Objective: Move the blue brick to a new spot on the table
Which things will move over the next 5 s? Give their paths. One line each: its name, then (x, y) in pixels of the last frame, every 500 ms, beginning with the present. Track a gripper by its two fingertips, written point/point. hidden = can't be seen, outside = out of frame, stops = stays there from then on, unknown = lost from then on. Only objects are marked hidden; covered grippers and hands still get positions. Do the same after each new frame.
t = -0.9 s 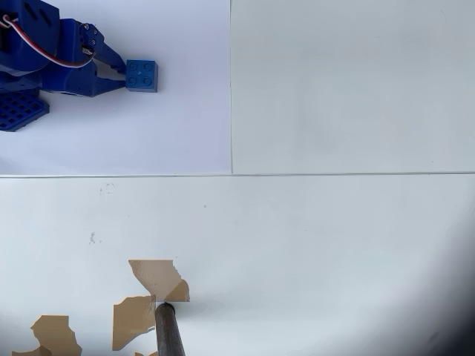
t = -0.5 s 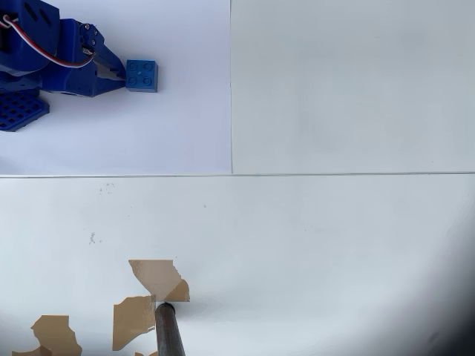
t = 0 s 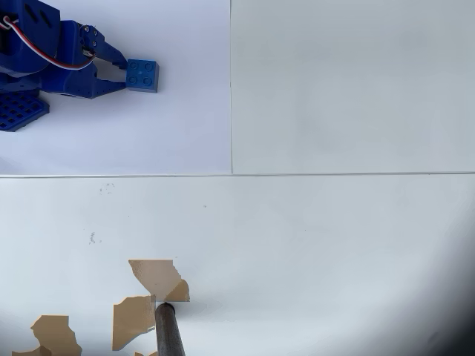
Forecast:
blue brick: (142, 76) (142, 76) (142, 76) (142, 76) (142, 76) (142, 76) (151, 107) (102, 224) (53, 251) stops
gripper: (128, 83)/(130, 74) (128, 83)/(129, 78) (128, 93)/(128, 93) (112, 95)/(113, 90) (134, 97)/(141, 56) (143, 93)/(147, 69) (148, 121)/(158, 102) (89, 227)/(108, 222) (45, 248)/(68, 247) (56, 214)/(74, 205) (123, 97)/(123, 95)

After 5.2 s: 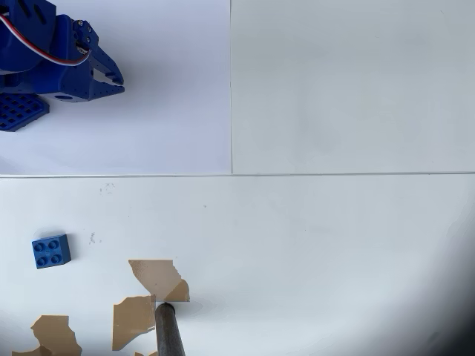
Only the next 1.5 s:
gripper: (126, 86)/(126, 86) (123, 96)/(123, 96) stops

